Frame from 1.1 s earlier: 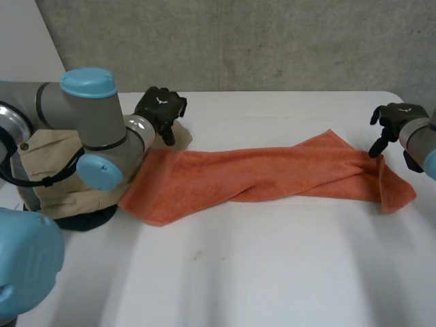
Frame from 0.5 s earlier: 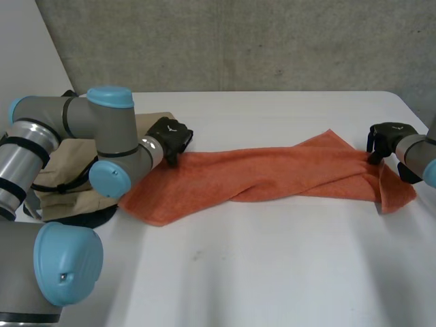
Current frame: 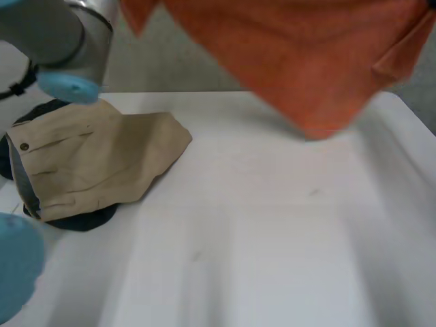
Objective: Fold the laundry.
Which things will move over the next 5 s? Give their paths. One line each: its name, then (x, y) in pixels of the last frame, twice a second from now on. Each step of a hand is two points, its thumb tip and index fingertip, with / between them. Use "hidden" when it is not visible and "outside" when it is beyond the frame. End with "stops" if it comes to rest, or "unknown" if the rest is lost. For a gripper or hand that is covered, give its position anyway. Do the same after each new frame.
orange towel: (293, 27) (285, 78) (277, 129) (272, 160) (272, 160) (271, 173) (271, 204) (258, 206) (257, 205) (261, 157) (272, 100)
left robot hand: outside outside outside (174, 161)/(197, 136) (158, 166)/(182, 141) (143, 188)/(170, 162) (131, 228)/(161, 203) (183, 197)/(197, 173) (178, 201)/(192, 181) (163, 115)/(174, 103) (144, 32)/(153, 23)
right robot hand: (432, 4)/(429, 0) (406, 69)/(403, 63) (381, 134)/(376, 126) (368, 172)/(363, 163) (371, 169)/(367, 160) (380, 183)/(375, 173) (400, 219)/(390, 210) (387, 199)/(380, 191) (389, 197)/(382, 189) (410, 134)/(405, 126) (429, 72)/(427, 62)

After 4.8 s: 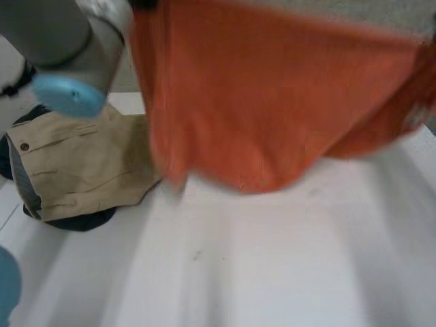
orange towel: (269, 89) (277, 118) (285, 148) (286, 154) (286, 154) (286, 154) (286, 154) (286, 154) (286, 154) (282, 152) (281, 181)
left robot hand: (146, 7)/(155, 0) (142, 69)/(150, 58) (138, 131)/(145, 116) (138, 146)/(145, 129) (138, 149)/(146, 131) (138, 149)/(146, 133) (139, 148)/(147, 132) (139, 148)/(147, 131) (139, 149)/(147, 133) (140, 153)/(149, 138) (135, 201)/(149, 185)
right robot hand: (435, 45)/(434, 37) (419, 112)/(417, 98) (402, 180)/(400, 158) (399, 204)/(390, 175) (400, 202)/(388, 170) (400, 190)/(389, 159) (396, 195)/(383, 162) (394, 201)/(379, 166) (397, 208)/(379, 169) (403, 187)/(393, 169) (423, 205)/(421, 192)

